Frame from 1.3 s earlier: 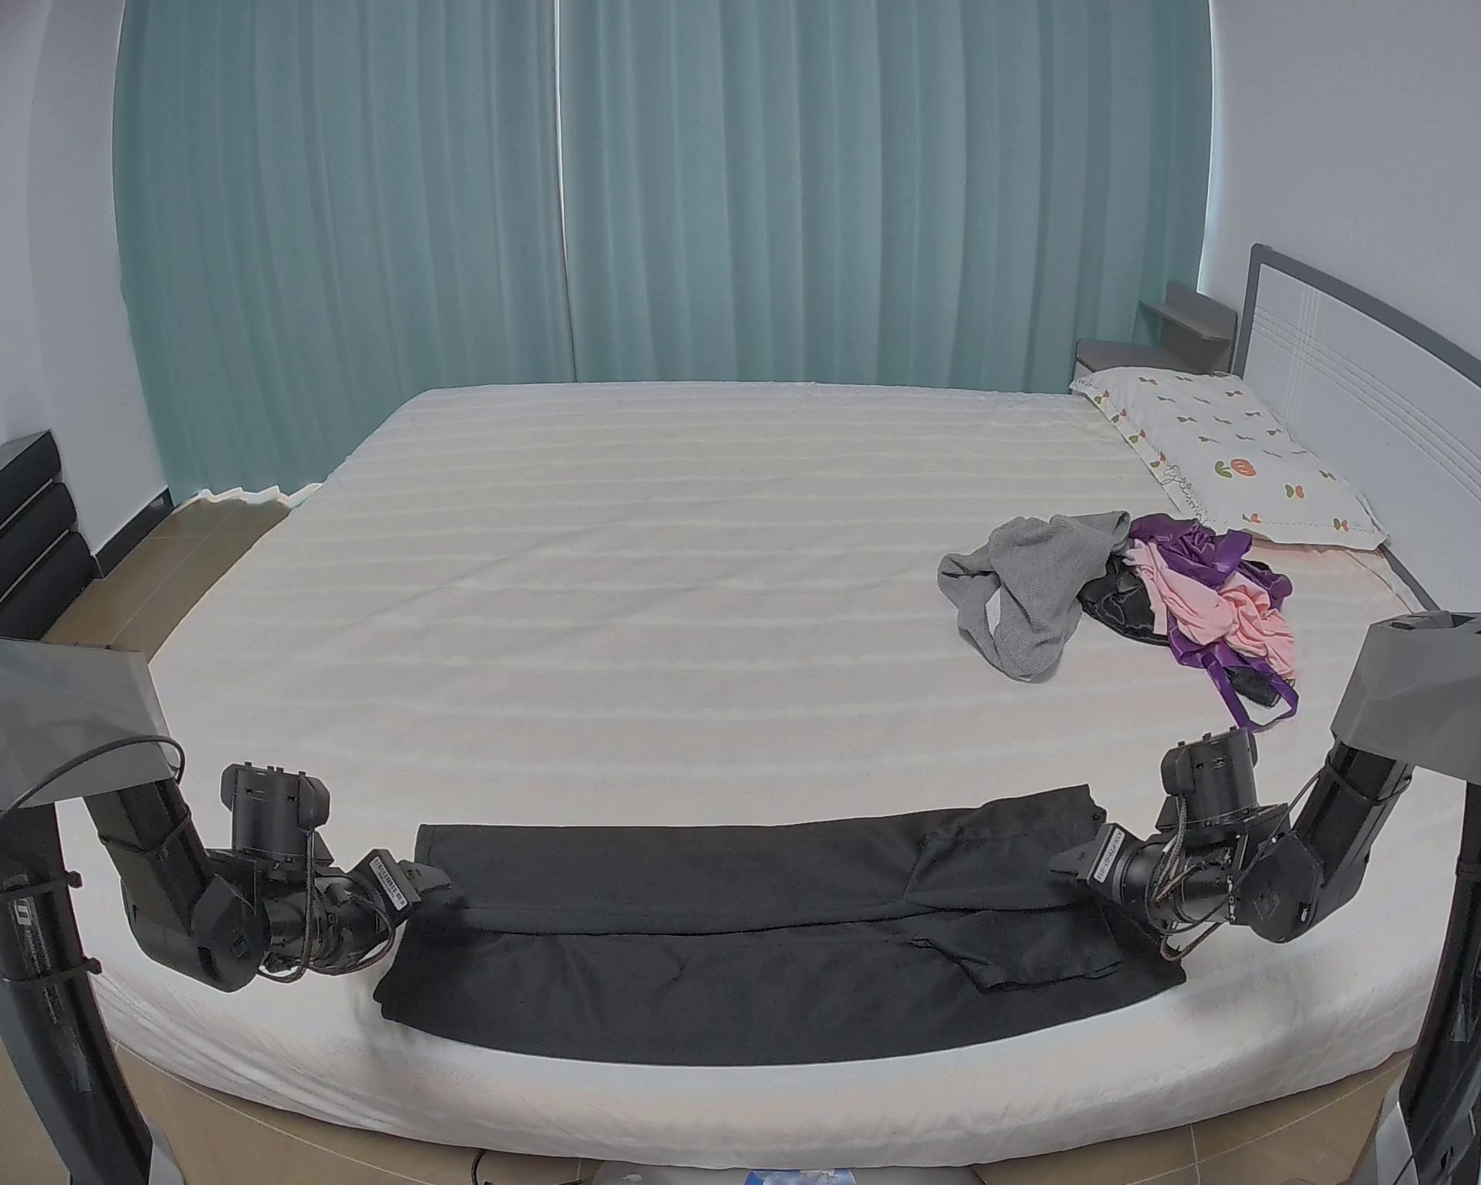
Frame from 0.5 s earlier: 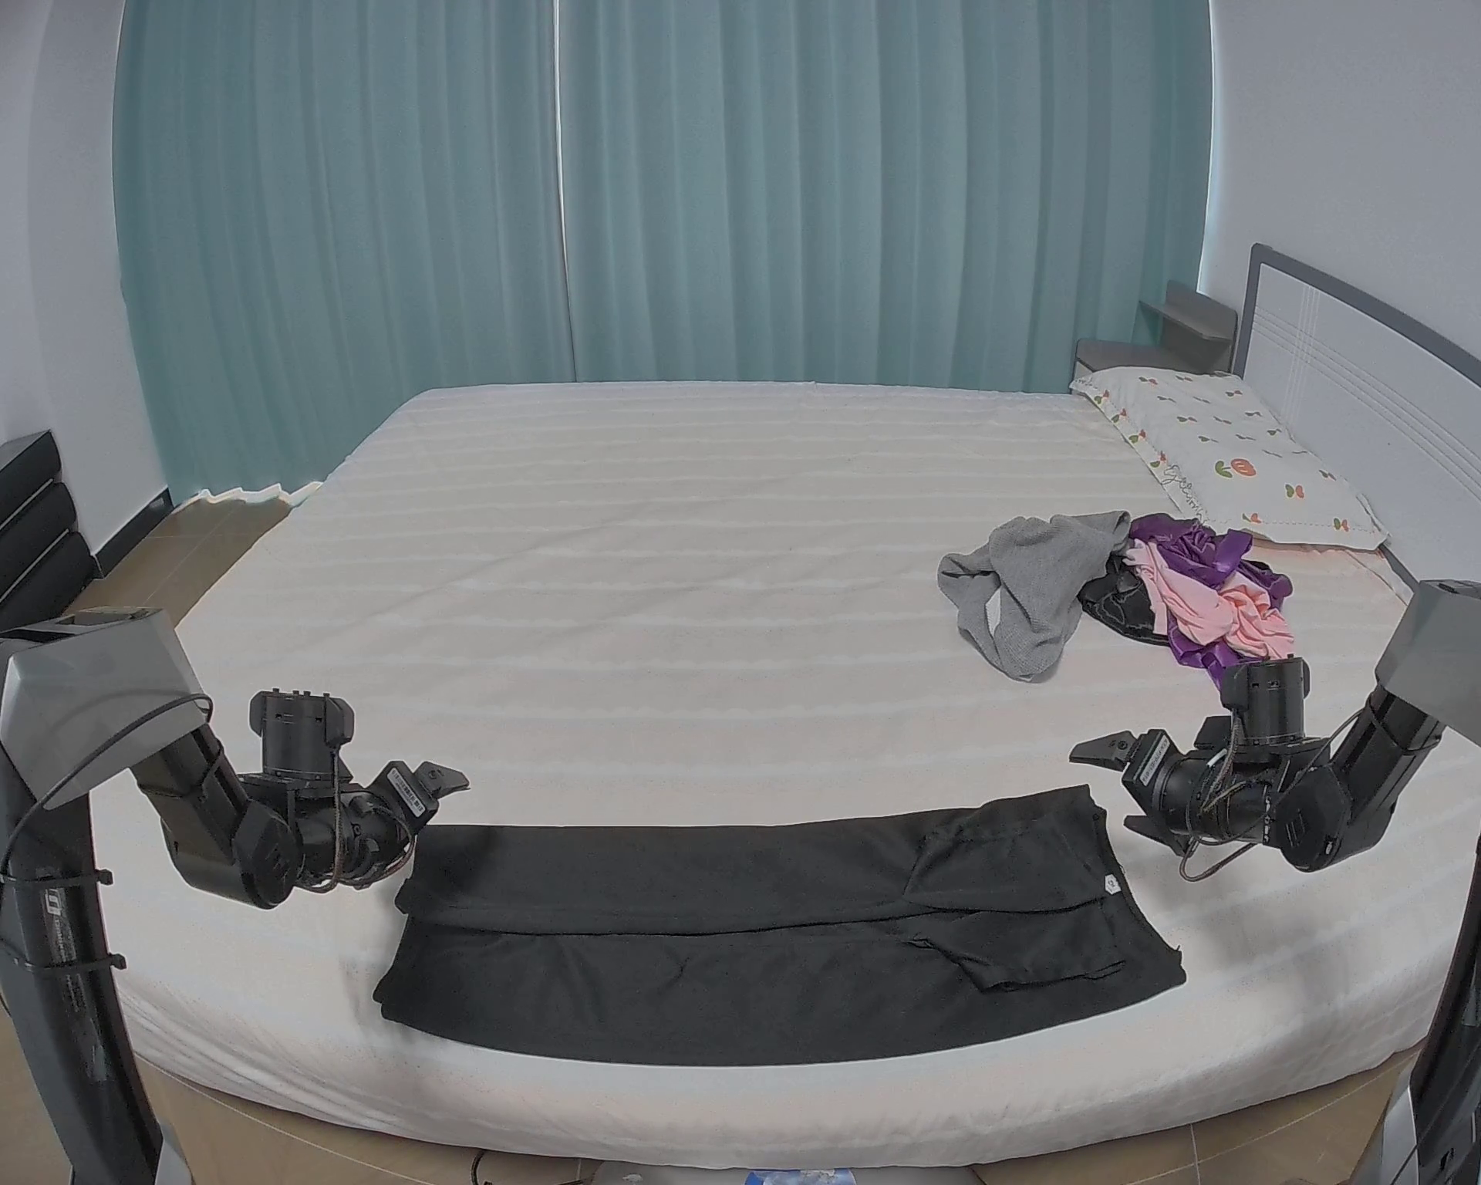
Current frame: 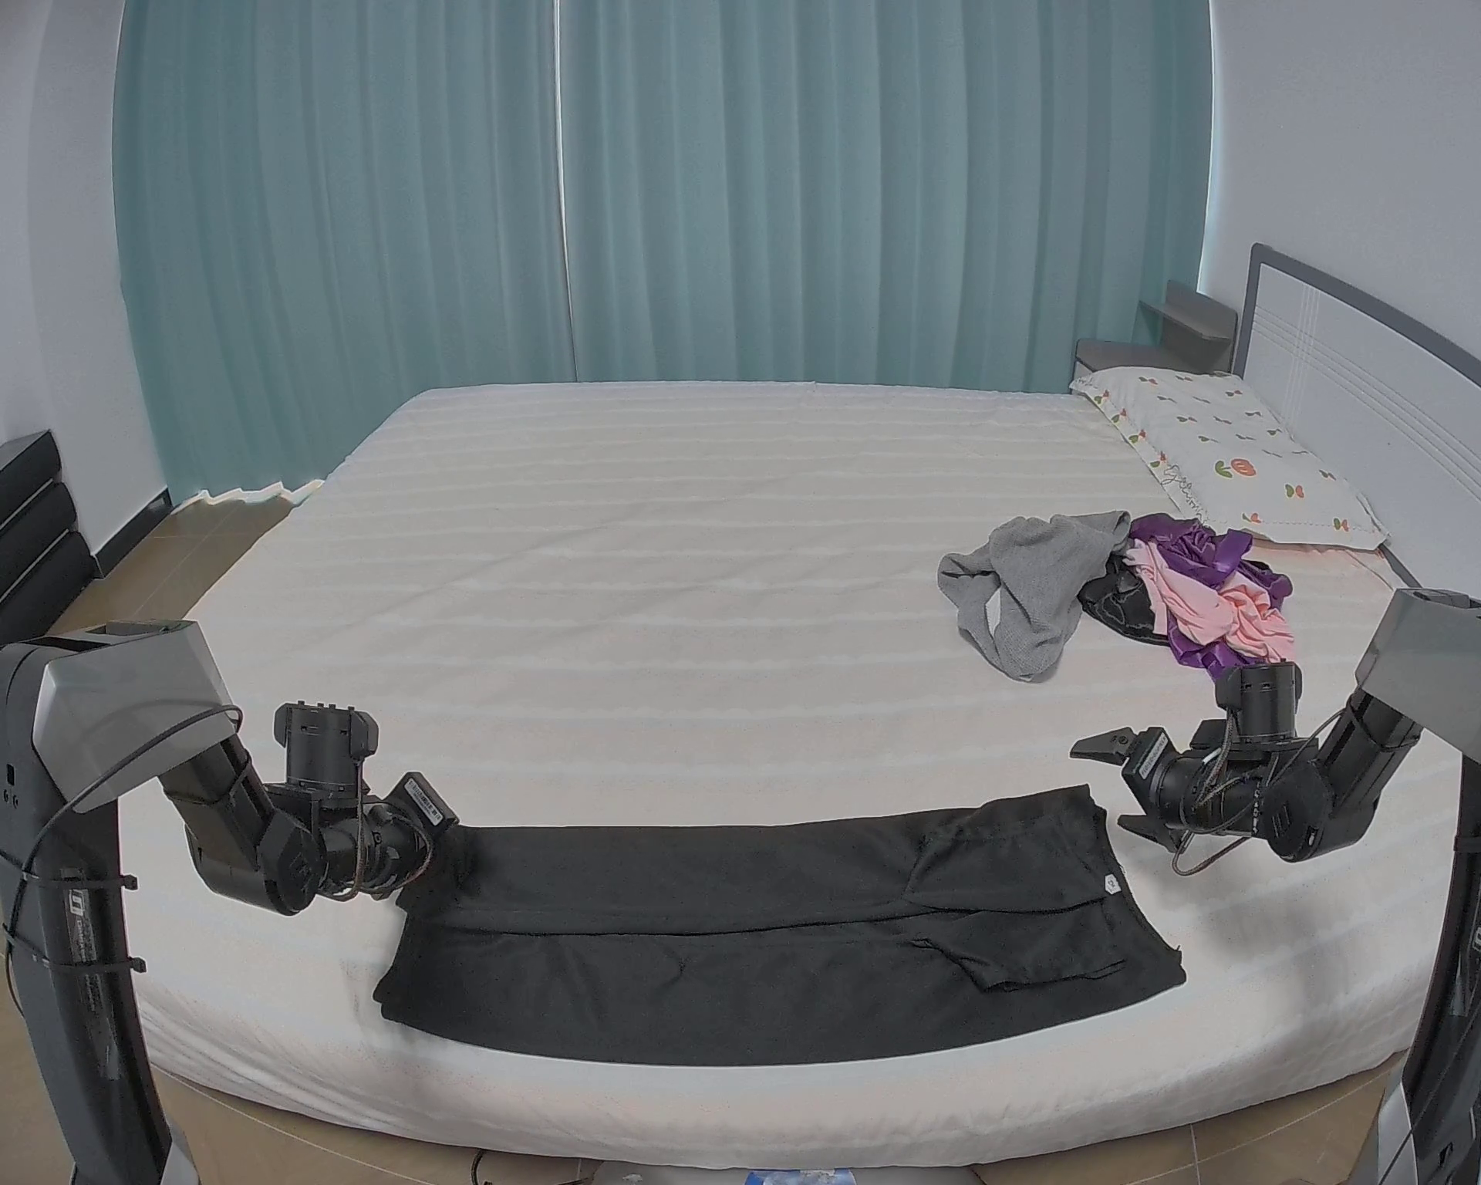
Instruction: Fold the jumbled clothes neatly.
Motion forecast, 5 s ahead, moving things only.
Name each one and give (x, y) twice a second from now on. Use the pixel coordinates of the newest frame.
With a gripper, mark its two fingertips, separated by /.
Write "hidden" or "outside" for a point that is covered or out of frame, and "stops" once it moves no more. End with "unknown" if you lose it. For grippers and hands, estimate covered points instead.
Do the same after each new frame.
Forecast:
black trousers: (782, 935) (782, 934) (782, 933) (782, 933) (782, 933) (782, 933) (782, 932) (782, 916) (782, 898) stops
robot's left gripper: (437, 839)/(454, 820) (423, 825)/(426, 821) (423, 827)/(426, 824) (423, 829)/(426, 825) (423, 829)/(426, 826) (415, 840)/(434, 816) (384, 869)/(438, 796) (372, 939)/(428, 863) (382, 965)/(449, 900) (402, 954)/(421, 937) (398, 969)/(403, 966)
robot's right gripper: (1075, 756)/(1121, 823) (1060, 759)/(1106, 823) (1071, 747)/(1116, 808) (1080, 788)/(1087, 796) (1096, 792)/(1099, 795) (1085, 779)/(1112, 809) (1104, 761)/(1144, 828) (1125, 805)/(1164, 876) (1123, 821)/(1162, 891) stops

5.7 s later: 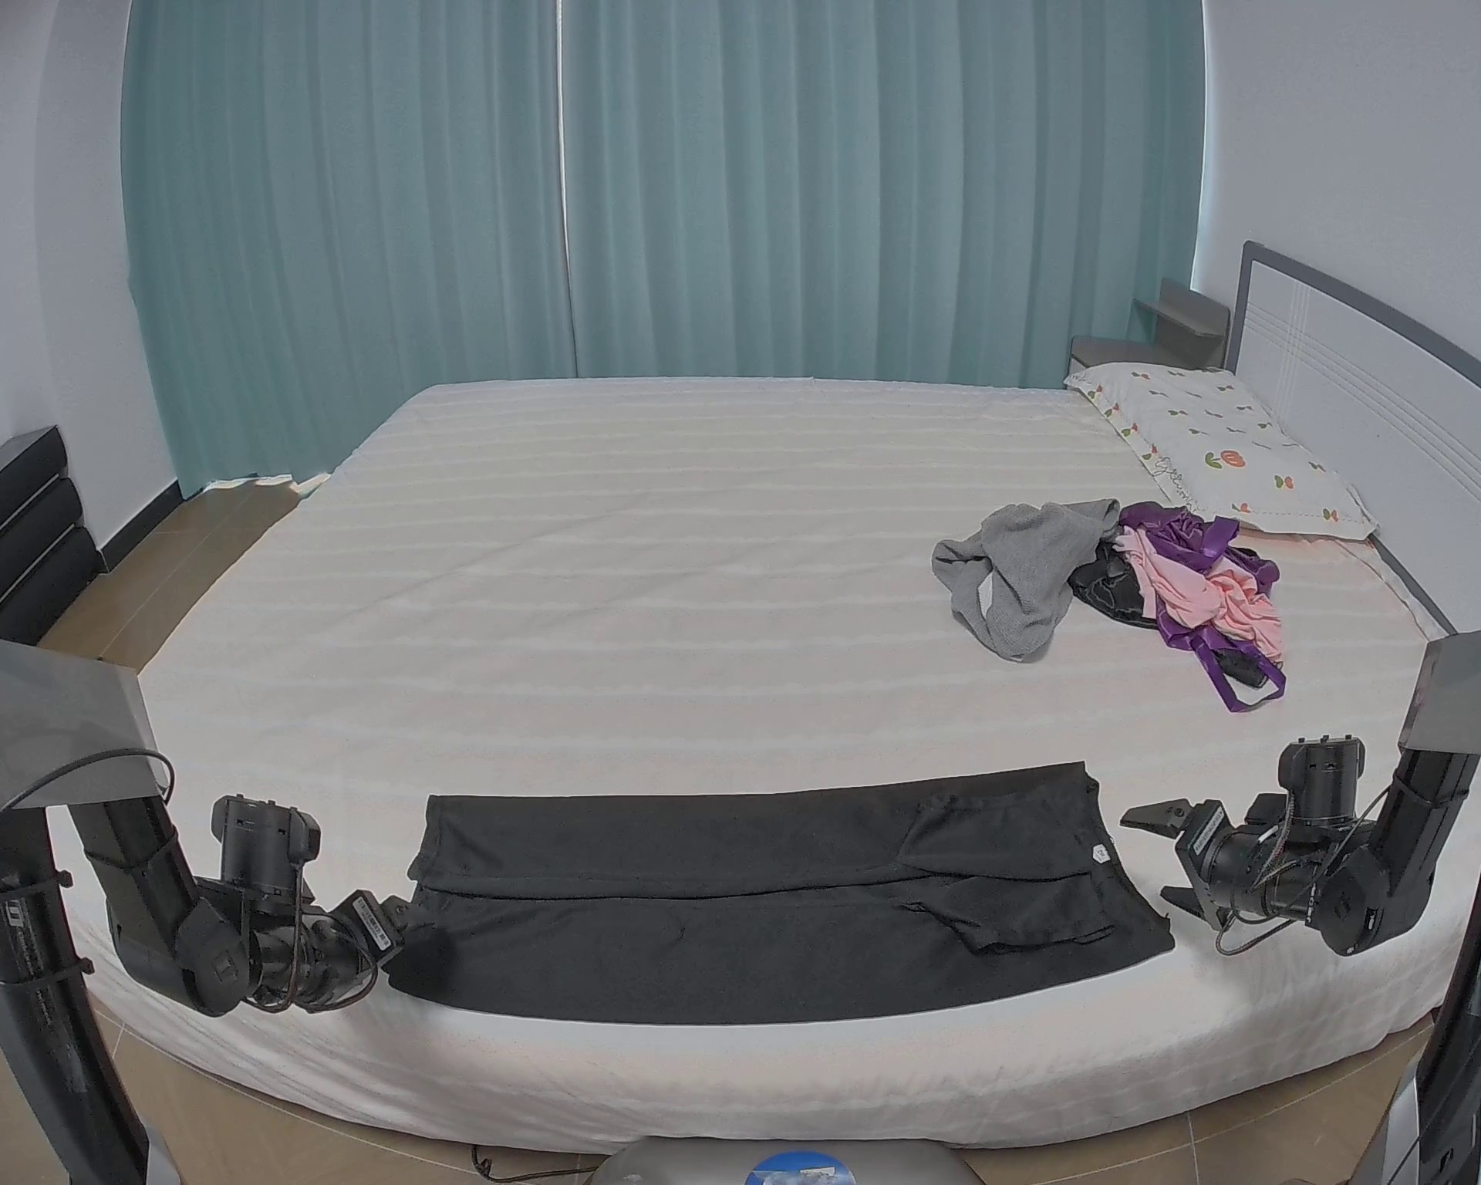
black trousers: (782, 898) (782, 898) (782, 898) (782, 898) (782, 898) (780, 898) (779, 887) (771, 863) (735, 863) (695, 861) (628, 859)
robot's left gripper: (357, 978)/(427, 924) (367, 867)/(431, 802) (407, 875)/(484, 840) (422, 892)/(500, 861) (458, 877)/(465, 874) (448, 875)/(454, 872) (448, 868)/(455, 865) (465, 845)/(471, 842) (477, 809)/(483, 805) (539, 786)/(546, 782) (609, 770)/(616, 766)

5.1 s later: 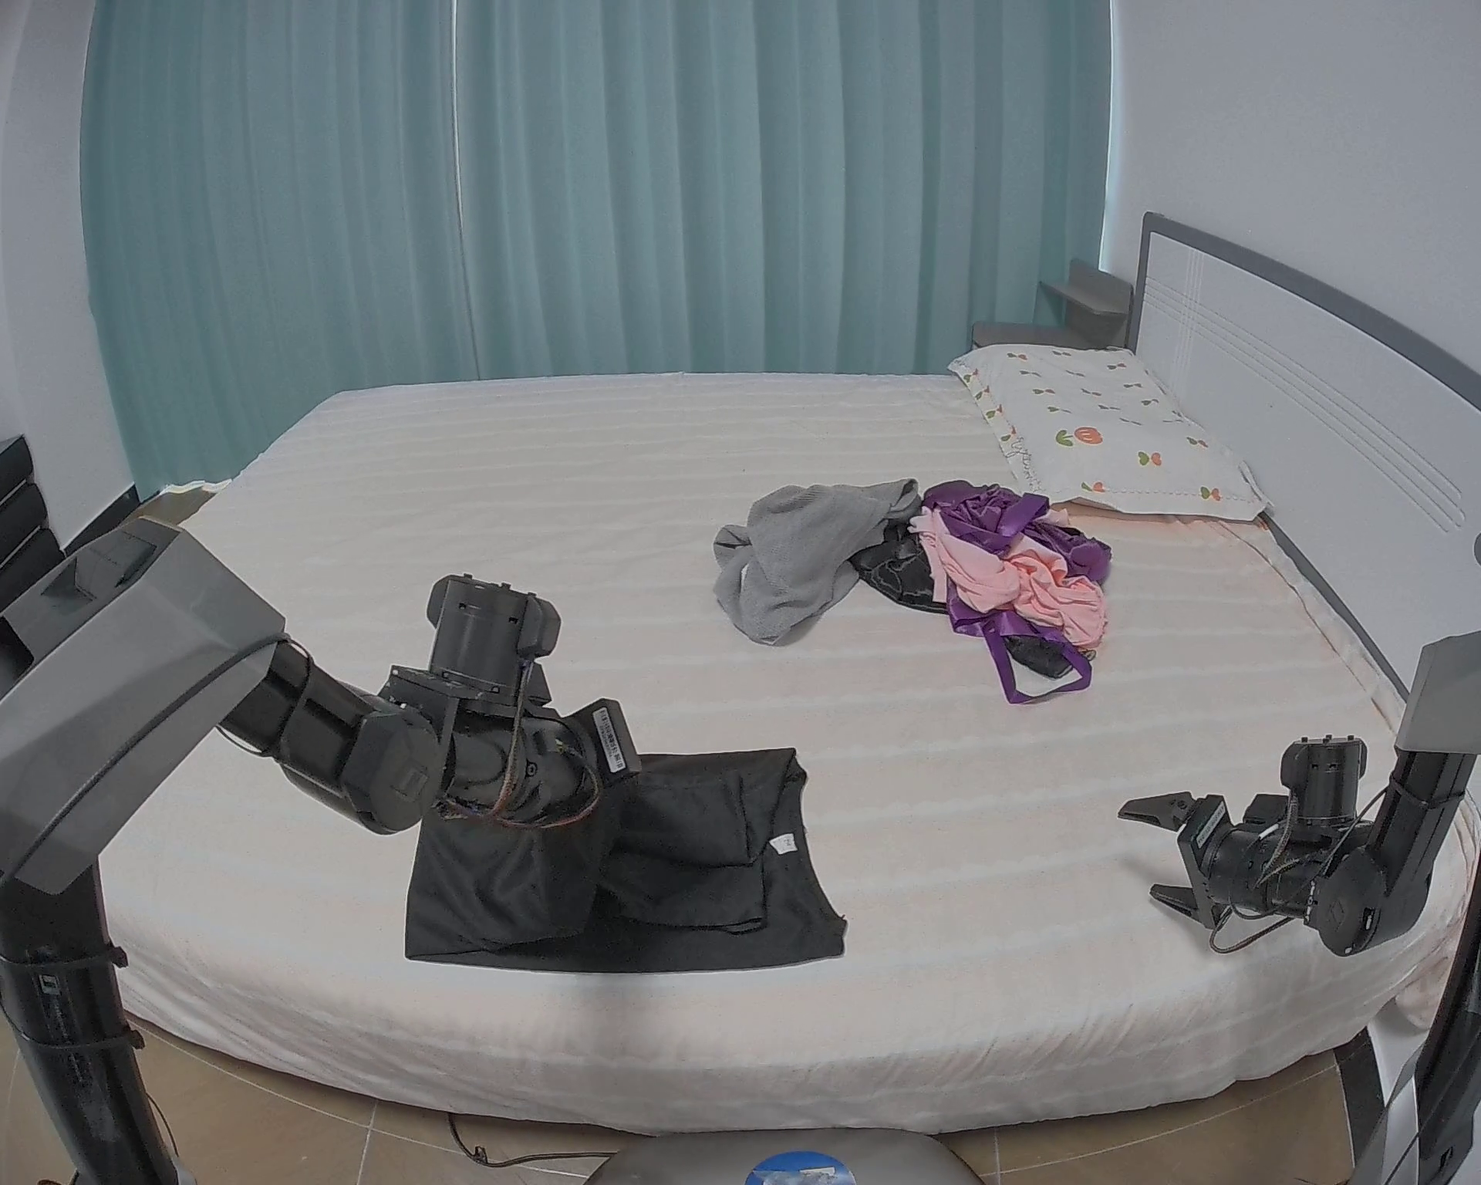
black trousers: (613, 859) (567, 866) (576, 877) (579, 877) (597, 878) (687, 880) (783, 885) (812, 892) stops
robot's left gripper: (621, 770)/(629, 766) (669, 779)/(678, 775) (638, 813)/(740, 766) (561, 810)/(647, 737) (508, 835)/(567, 744) (472, 859)/(517, 765) (475, 873)/(522, 782) stops
robot's right gripper: (1126, 816)/(1156, 892) (1125, 816)/(1155, 893) (1124, 817)/(1154, 893) (1121, 819)/(1153, 895) (1110, 823)/(1145, 896) (1035, 844)/(1092, 904) (936, 872)/(1028, 902) (893, 883)/(996, 891) (924, 912)/(1030, 907) (1014, 937)/(1115, 937) (1025, 905)/(1116, 917)

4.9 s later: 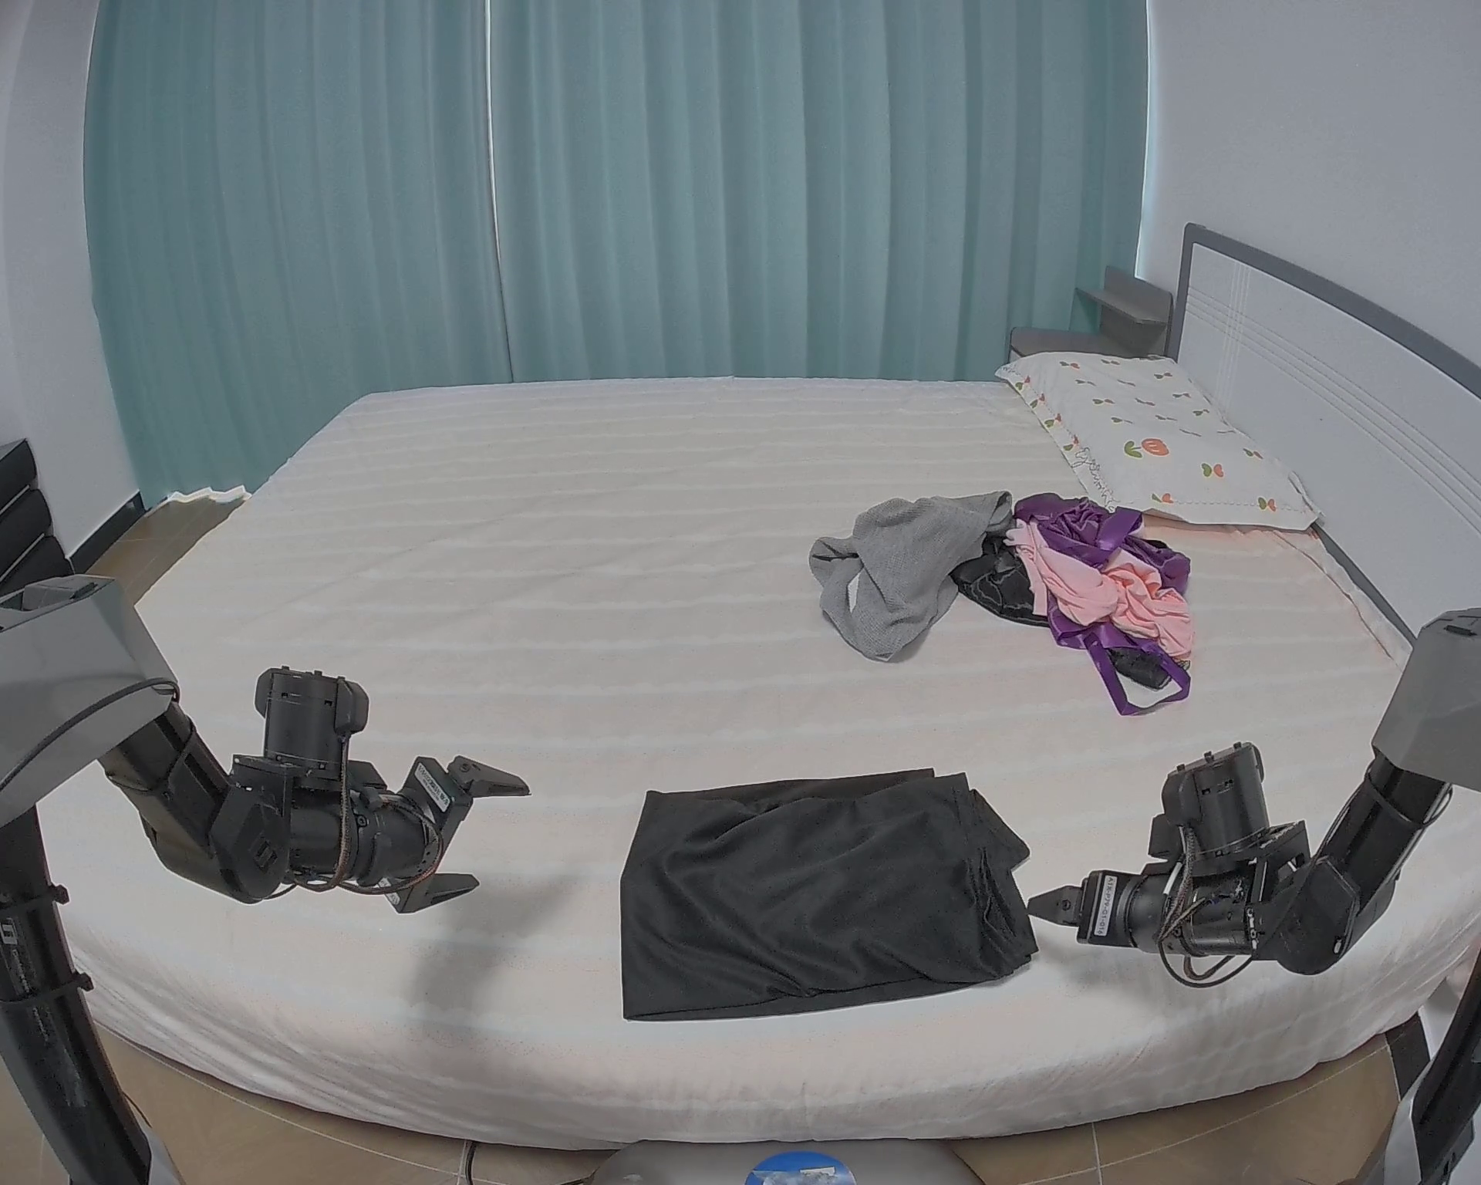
robot's left gripper: (476, 881)/(525, 792) (476, 881)/(526, 792) (477, 881)/(526, 793) (477, 881)/(526, 793) (477, 878)/(526, 790) (479, 881)/(528, 793) (480, 882)/(530, 795) (480, 881)/(530, 793) (483, 867)/(535, 781) (564, 827)/(628, 752) (612, 815)/(684, 751)
robot's right gripper: (1035, 910)/(1127, 922) (972, 914)/(1063, 927) (1029, 958)/(1034, 959) (997, 929)/(1076, 942) (970, 788)/(1046, 824) (927, 760)/(997, 797) (904, 763)/(977, 798) (939, 790)/(949, 795) (978, 760)/(982, 762) (998, 754)/(1002, 756) (997, 759)/(1001, 761)

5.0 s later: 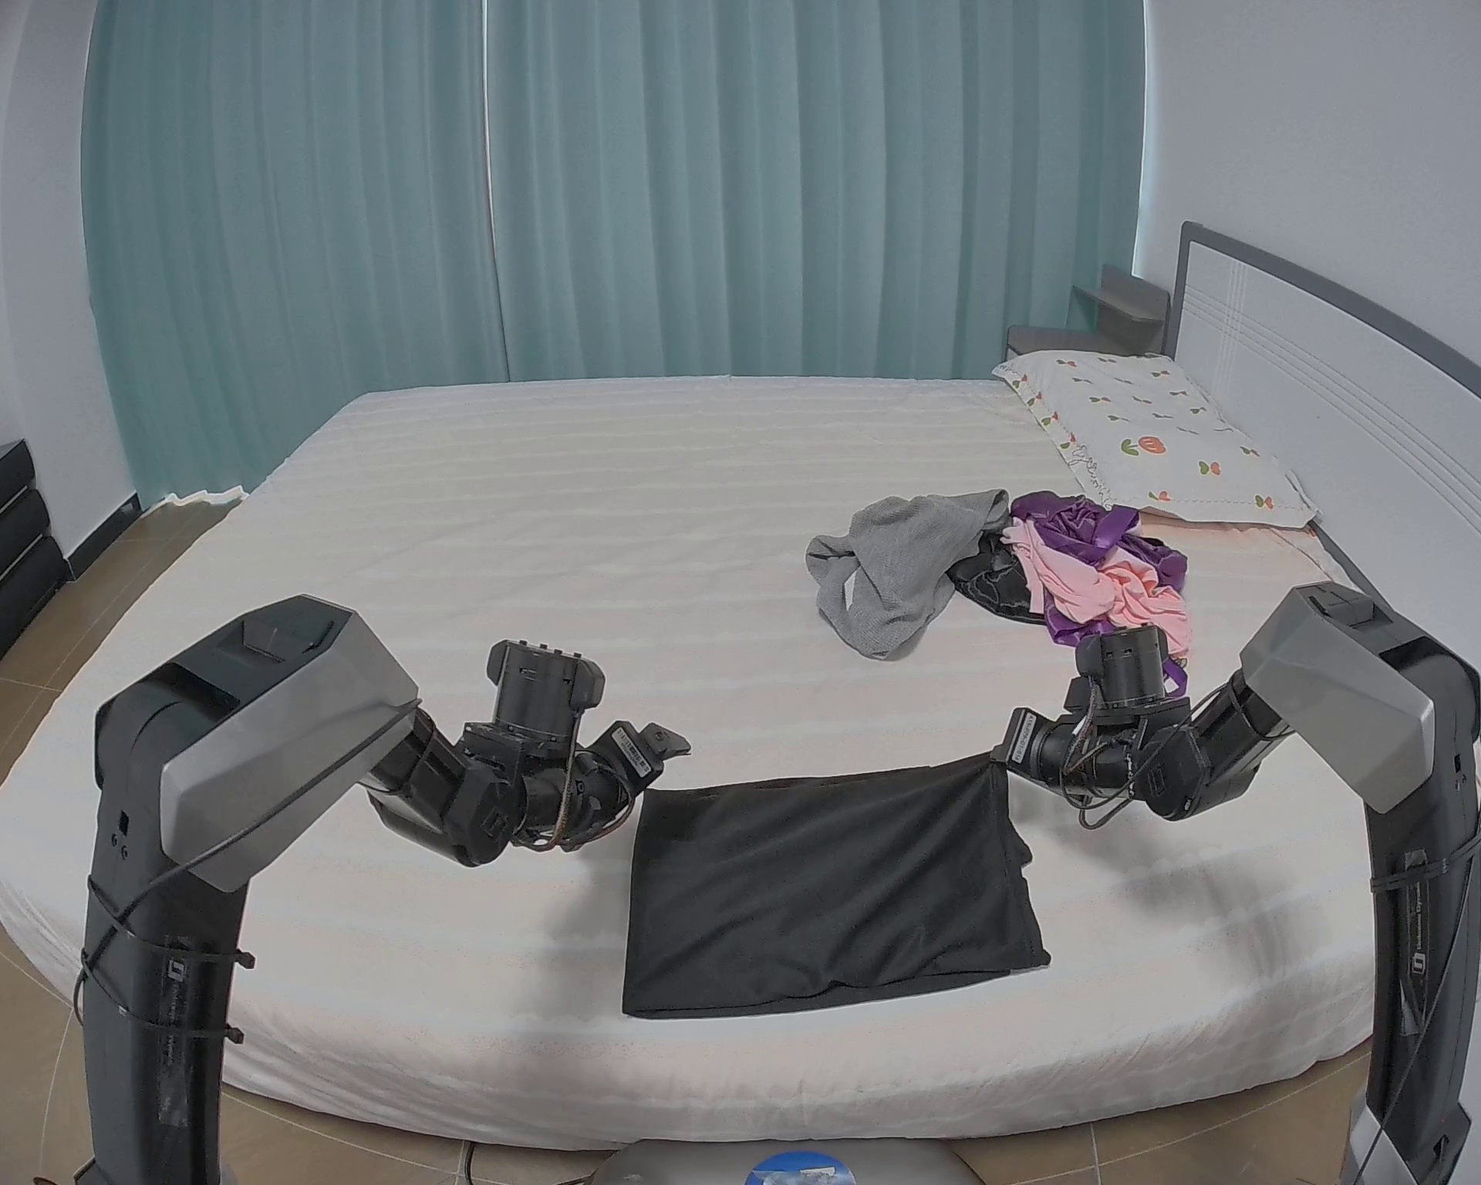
robot's left gripper: (612, 815)/(684, 751) (640, 813)/(691, 773) (638, 792)/(642, 788) (631, 791)/(635, 787) (594, 816)/(663, 750) (553, 854)/(618, 777) (524, 875)/(577, 788) stops
robot's right gripper: (997, 759)/(1001, 761) (990, 762)/(994, 764) (993, 759)/(997, 761) (988, 766)/(992, 768) (957, 743)/(1027, 783) (988, 833)/(1056, 874) (992, 929)/(1064, 957) (1027, 963)/(1032, 965) (1043, 968)/(1048, 970) (1047, 975)/(1052, 977) (1016, 943)/(1082, 964)

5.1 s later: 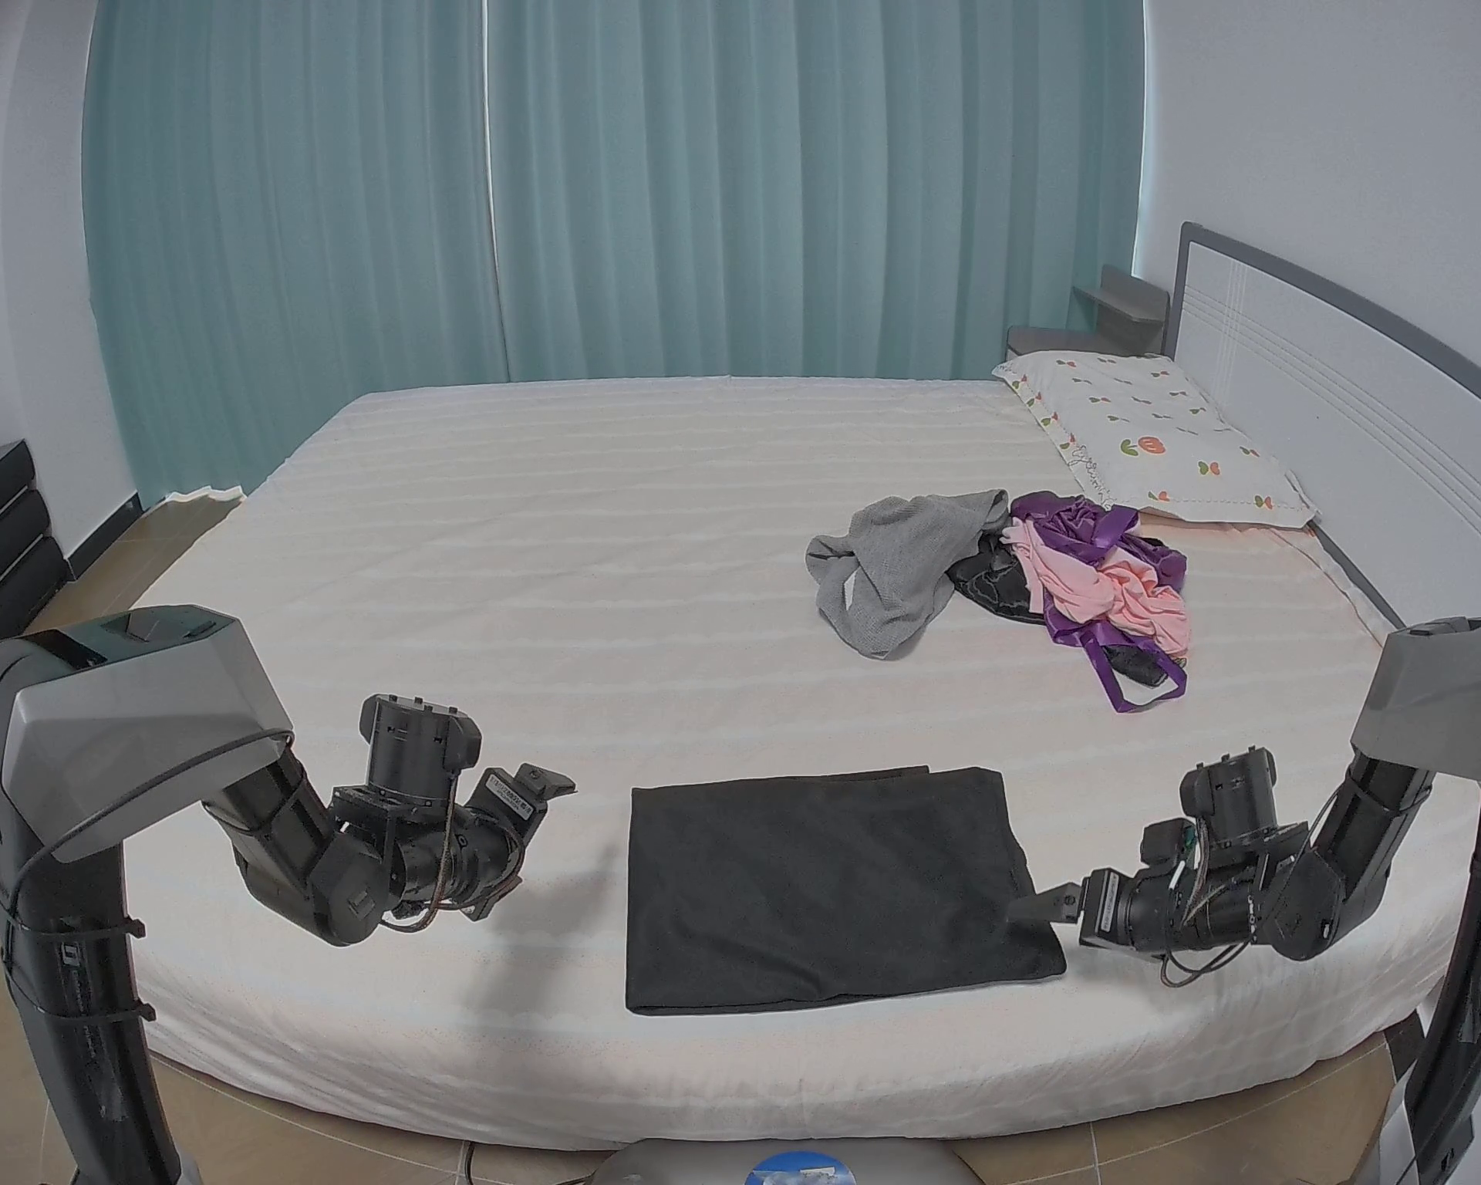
black trousers: (835, 889) (835, 889) (835, 889) (835, 889) (838, 889) (838, 889) (838, 889) (835, 861) (794, 860) (766, 862) (761, 868)
robot's left gripper: (517, 877)/(569, 790) (517, 878)/(569, 790) (517, 878)/(569, 790) (517, 878)/(569, 790) (517, 878)/(570, 790) (518, 878)/(571, 790) (519, 879)/(572, 792) (525, 879)/(579, 791) (534, 875)/(588, 787) (533, 876)/(591, 793) (537, 857)/(606, 792)
robot's right gripper: (1012, 918)/(1084, 944) (984, 775)/(1047, 821) (952, 744)/(1009, 797) (982, 770)/(985, 773) (991, 768)/(994, 771) (973, 742)/(1022, 791) (1012, 772)/(1068, 831) (1048, 781)/(1091, 854) (1044, 797)/(1087, 870) (1040, 806)/(1084, 878) (1037, 804)/(1078, 877)

